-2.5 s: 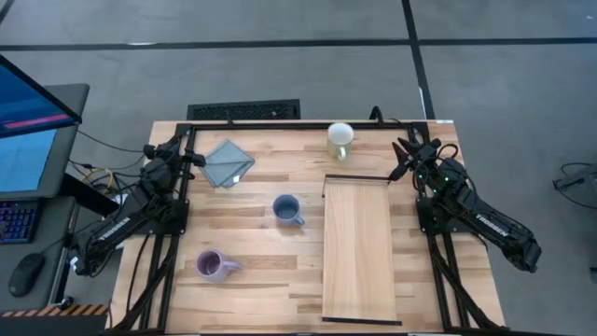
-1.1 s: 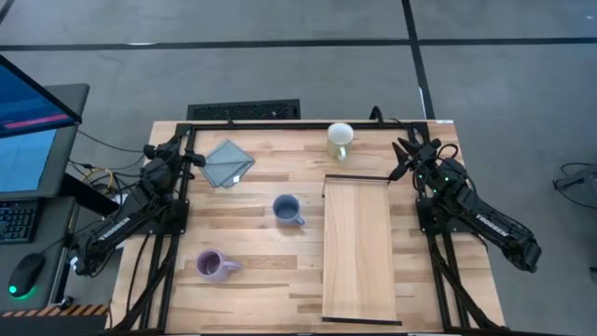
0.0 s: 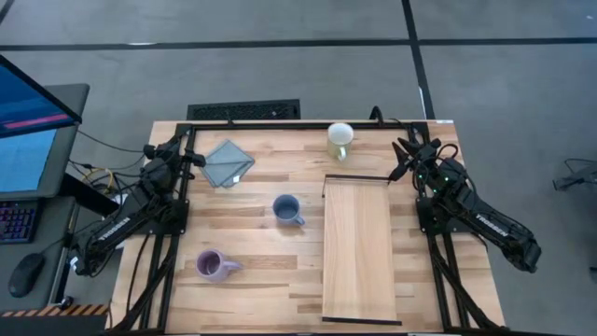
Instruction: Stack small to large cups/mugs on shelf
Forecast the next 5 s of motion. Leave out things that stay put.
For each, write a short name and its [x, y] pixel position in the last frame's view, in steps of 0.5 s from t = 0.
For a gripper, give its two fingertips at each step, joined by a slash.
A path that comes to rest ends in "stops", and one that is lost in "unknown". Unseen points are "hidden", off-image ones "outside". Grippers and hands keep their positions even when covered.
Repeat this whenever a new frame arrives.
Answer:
robot's right gripper: [393, 142]/[398, 138] [396, 139]/[401, 135] [399, 116]/[405, 112] [377, 91]/[382, 88] [348, 110]/[352, 106] [337, 119]/[343, 114] [341, 134]/[350, 126] [343, 141]/[351, 134] [343, 145]/[353, 140] [341, 147]/[352, 142] [337, 153]/[347, 149]

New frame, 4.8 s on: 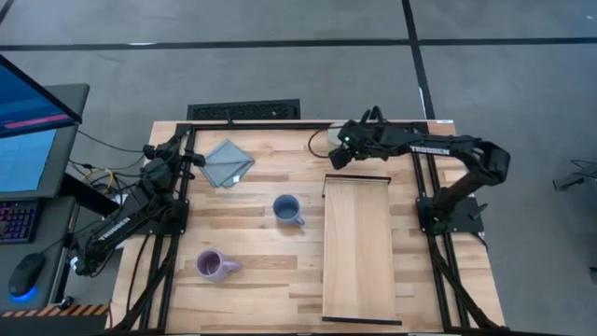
pale green and white mug: [340, 141] [340, 141] [338, 141] [337, 141] [337, 141] [337, 141] [333, 138] [325, 131] [322, 134] [338, 149] [362, 165]
robot's right gripper: [340, 153]/[350, 148] [337, 155]/[347, 151] [340, 154]/[344, 152] [340, 154]/[343, 153] [341, 154]/[343, 153] [341, 154]/[343, 153] [339, 152]/[341, 150] [334, 141]/[336, 139] [334, 142]/[336, 140] [353, 159]/[355, 156] [380, 176]/[381, 173]

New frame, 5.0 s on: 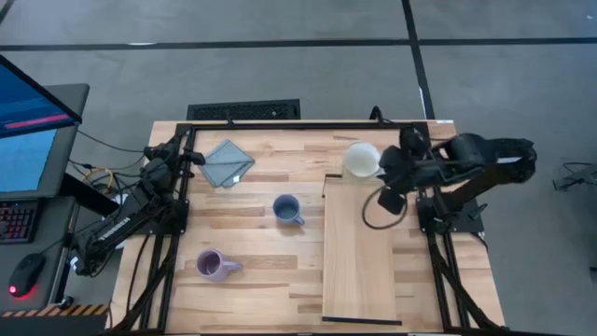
pale green and white mug: [362, 165] [376, 184] [366, 204] [364, 201] [361, 198] stops
robot's right gripper: [380, 176]/[381, 173] [392, 192]/[393, 189] [383, 211]/[383, 208] [381, 208]/[382, 204] [379, 203]/[379, 200] [381, 203]/[381, 200] stops

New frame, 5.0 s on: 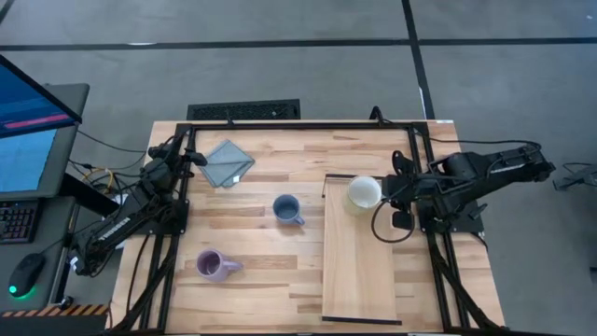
robot's left gripper: [184, 135]/[194, 136] [184, 135]/[194, 136] [184, 135]/[194, 136] [184, 135]/[194, 136] [184, 135]/[194, 136] [184, 135]/[194, 136] [184, 135]/[194, 136] [184, 135]/[194, 136] [184, 135]/[194, 136] [206, 143]/[214, 148] [224, 161]/[227, 169]
robot's right gripper: [381, 200]/[381, 196] [380, 199]/[381, 195] [380, 199]/[380, 195] [380, 201]/[380, 193] [380, 204]/[381, 190] [388, 205]/[389, 188] [400, 198]/[402, 181] [408, 163]/[416, 147] [416, 130]/[429, 116] [438, 121]/[451, 109] [435, 121]/[449, 109]

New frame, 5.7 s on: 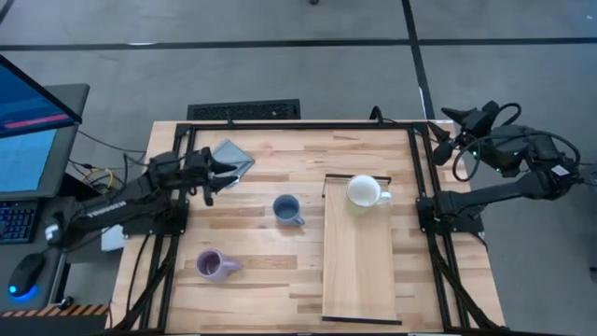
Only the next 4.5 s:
small blue mug: [287, 210] [287, 210] [287, 210] [287, 210] [287, 210] [286, 210] [287, 199] [288, 181] [290, 163] [293, 143]
robot's left gripper: [238, 168]/[239, 176] [260, 171]/[262, 179] [275, 177]/[277, 185] [277, 187]/[280, 195] [276, 191]/[280, 199] [276, 197]/[279, 205] [279, 200]/[279, 201] [279, 187]/[279, 187] [285, 152]/[285, 152] [286, 132]/[286, 132]
robot's right gripper: [427, 122]/[441, 109] [427, 122]/[441, 110] [427, 122]/[441, 110] [427, 123]/[440, 111] [424, 127]/[436, 114] [424, 127]/[436, 114] [422, 130]/[434, 117] [418, 134]/[430, 120] stops

